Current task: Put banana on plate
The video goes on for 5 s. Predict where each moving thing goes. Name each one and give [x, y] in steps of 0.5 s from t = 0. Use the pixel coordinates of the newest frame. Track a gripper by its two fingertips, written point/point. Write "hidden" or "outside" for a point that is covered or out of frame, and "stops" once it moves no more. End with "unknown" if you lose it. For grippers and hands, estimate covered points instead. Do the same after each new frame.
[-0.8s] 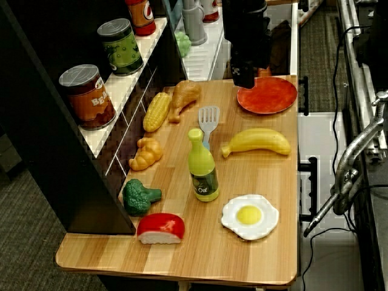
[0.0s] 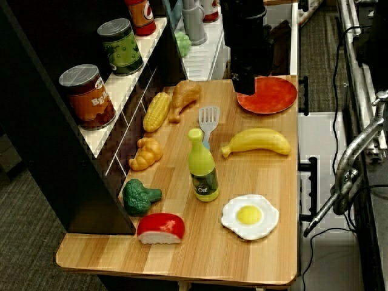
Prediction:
yellow toy banana: [257, 141] [257, 141] [257, 141] [257, 141] [257, 141] [257, 141] [257, 141] [256, 140] [255, 140] [260, 127] [269, 106]
black robot gripper: [246, 94]/[262, 75] [243, 104]/[257, 83] [241, 114]/[252, 91] [240, 124]/[249, 99] [250, 134]/[258, 108] [259, 143]/[266, 116] [258, 150]/[263, 122] [254, 155]/[258, 127] [251, 155]/[254, 130] [255, 141]/[258, 119] [264, 120]/[267, 98]

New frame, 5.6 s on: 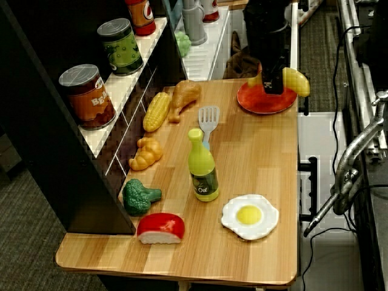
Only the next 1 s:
yellow toy banana: [280, 81] [281, 87] [280, 92]

